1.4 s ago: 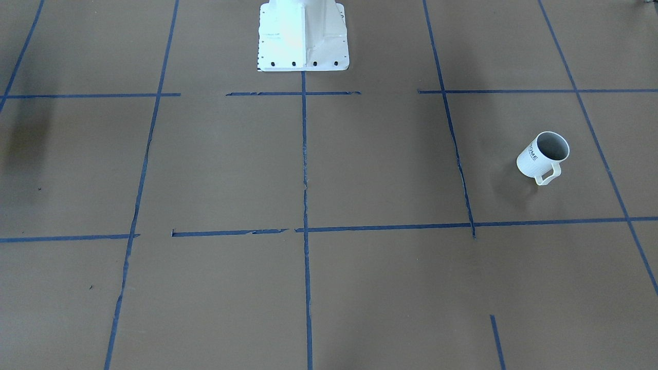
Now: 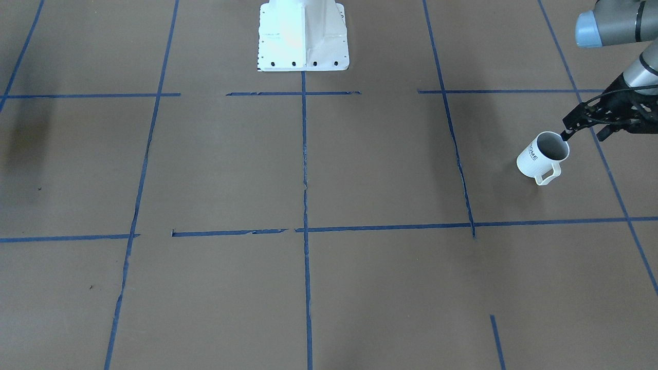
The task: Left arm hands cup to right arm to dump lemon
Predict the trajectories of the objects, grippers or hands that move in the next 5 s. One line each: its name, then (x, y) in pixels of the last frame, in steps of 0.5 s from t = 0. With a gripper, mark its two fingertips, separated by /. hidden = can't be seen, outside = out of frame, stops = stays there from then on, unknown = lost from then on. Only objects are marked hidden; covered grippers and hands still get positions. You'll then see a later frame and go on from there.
white mug: (542, 157) (542, 157) (542, 156) (540, 155) (528, 151) (517, 148) (493, 142) (439, 131) (406, 130) (381, 134) (356, 138)
robot's left gripper: (598, 139)/(564, 138) (585, 142)/(552, 142) (575, 145)/(555, 145) (563, 147)/(562, 147) (560, 143)/(559, 143) (547, 130)/(545, 130) (518, 127)/(517, 128) (457, 112)/(456, 113) (418, 109)/(417, 110) (391, 112)/(390, 113) (368, 116)/(367, 117)
robot's right gripper: outside outside outside outside outside outside (6, 157)/outside (129, 157)/(89, 193) (226, 141)/(194, 175) (282, 116)/(252, 148) (312, 99)/(283, 126)

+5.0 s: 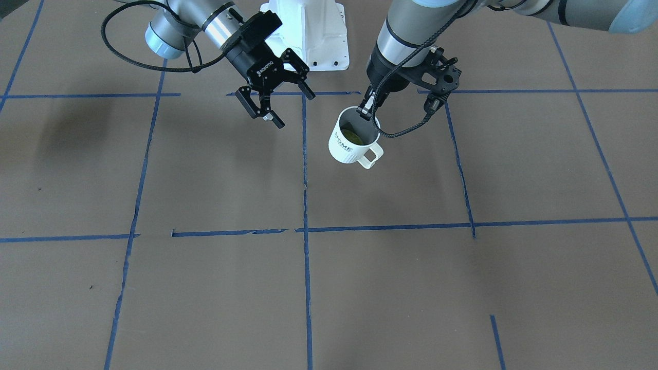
white mug: (355, 138) (338, 124) (321, 111) (310, 100) (310, 94) (312, 89) (311, 90) (283, 101) (218, 123) (152, 145) (82, 134)
lemon slices: (352, 138) (335, 124) (318, 111) (308, 100) (308, 94) (310, 90) (309, 91) (282, 103) (218, 125) (154, 147) (80, 136)
robot's left gripper: (367, 115)/(366, 117) (345, 104)/(344, 105) (332, 90)/(331, 92) (322, 79)/(322, 80) (320, 74)/(319, 75) (331, 61)/(317, 74) (370, 47)/(343, 69) (415, 70)/(384, 87) (457, 90)/(419, 97) (482, 94)/(443, 97) (470, 97)/(430, 97)
robot's right gripper: (313, 98)/(284, 125) (317, 94)/(290, 119) (319, 93)/(291, 119) (319, 93)/(291, 118) (321, 89)/(294, 115) (326, 83)/(302, 107) (324, 84)/(301, 109) (317, 93)/(292, 117) (269, 129)/(239, 150) (183, 151)/(145, 168) (102, 132)/(61, 149)

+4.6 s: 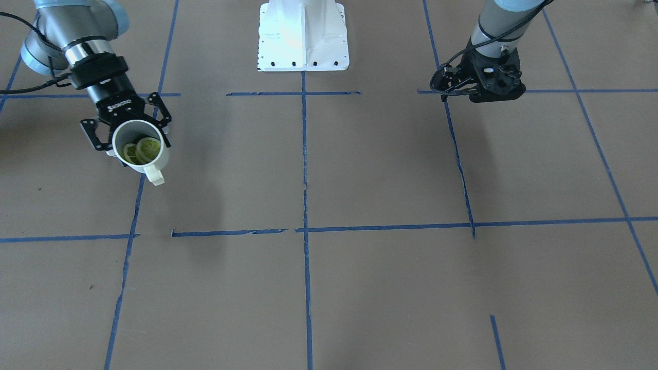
white mug: (141, 149) (69, 130) hidden hidden hidden hidden hidden hidden hidden hidden hidden
lemon slices: (143, 151) (67, 132) hidden hidden hidden hidden hidden hidden hidden hidden hidden
robot's left gripper: (483, 95)/(444, 98) (468, 97)/(428, 98) (461, 101)/(422, 102) (457, 101)/(417, 102) (452, 101)/(413, 101) stops
robot's right gripper: (166, 149)/(127, 166) (91, 128)/(50, 145) (19, 112)/outside outside outside outside outside outside outside outside outside

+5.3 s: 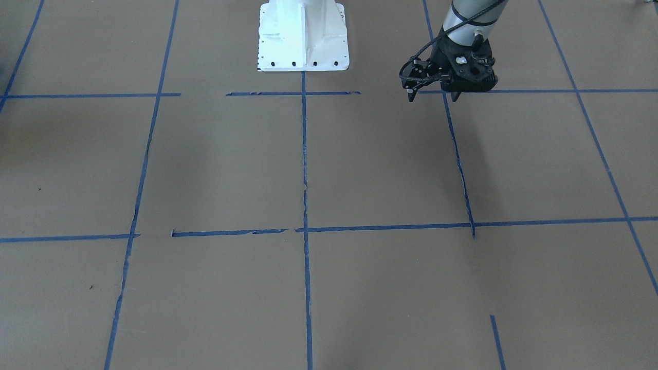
white mug: hidden hidden hidden hidden hidden hidden hidden hidden hidden (114, 185) (186, 172)
robot's left gripper: (451, 99)/(412, 99) (451, 98)/(411, 98) (451, 99)/(411, 99) (451, 98)/(412, 98) (451, 100)/(412, 100) (451, 100)/(412, 100) (451, 100)/(412, 100) (451, 99)/(411, 100) (449, 101)/(410, 102) (447, 108)/(408, 111) (436, 114)/(399, 122)
robot's right gripper: outside outside outside outside outside outside outside outside (64, 167)/(23, 196) (156, 184)/(117, 210) (250, 170)/(214, 190)

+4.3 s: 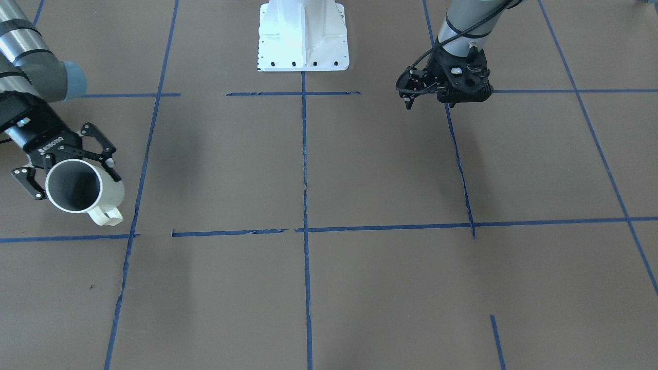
white mug: (85, 190) (157, 177) (229, 164) (274, 155) (282, 153) (298, 155) (304, 150) (308, 147) stops
robot's left gripper: (448, 105)/(409, 106) (442, 111)/(404, 117) (428, 114)/(392, 126) (429, 116)/(393, 130) (418, 118)/(381, 132) (397, 120)/(358, 132) (375, 122)/(335, 134) (360, 128)/(321, 138) (354, 126)/(317, 136) (343, 128)/(317, 135) (339, 130)/(317, 136)
robot's right gripper: (115, 183)/(75, 210) (219, 178)/(182, 199) (277, 160)/(243, 178) (293, 154)/(259, 170) (298, 152)/(265, 167) (316, 156)/(283, 169) (323, 149)/(291, 162) stops

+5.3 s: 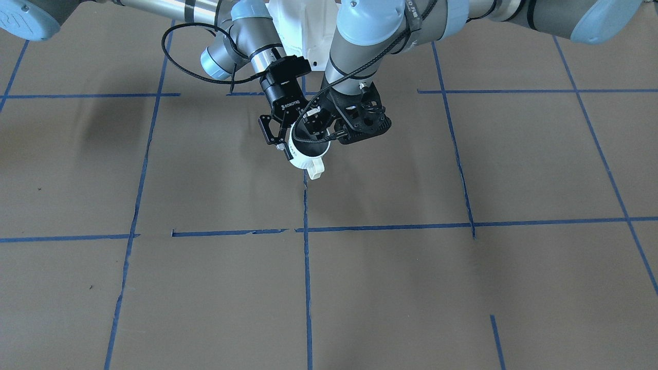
white mug: (308, 146) (308, 146) (308, 146) (307, 146) (305, 145) (321, 168) (337, 191) (380, 196) (464, 176) (523, 155) (546, 134)
robot's left gripper: (336, 132)/(319, 136) (334, 132)/(320, 136) (327, 134)/(326, 134) (327, 134)/(325, 134) (325, 133)/(323, 133) (326, 136)/(324, 136) (338, 170)/(336, 170) (399, 200)/(397, 201) (493, 182)/(491, 182) (555, 141)/(553, 141) (572, 125)/(570, 125)
robot's right gripper: (325, 146)/(293, 159) (325, 147)/(293, 159) (323, 147)/(287, 160) (322, 146)/(286, 160) (322, 145)/(286, 159) (322, 144)/(287, 158) (324, 142)/(288, 156) (326, 140)/(290, 155) (315, 161)/(278, 177) (272, 190)/(231, 208) (201, 189)/(157, 208)

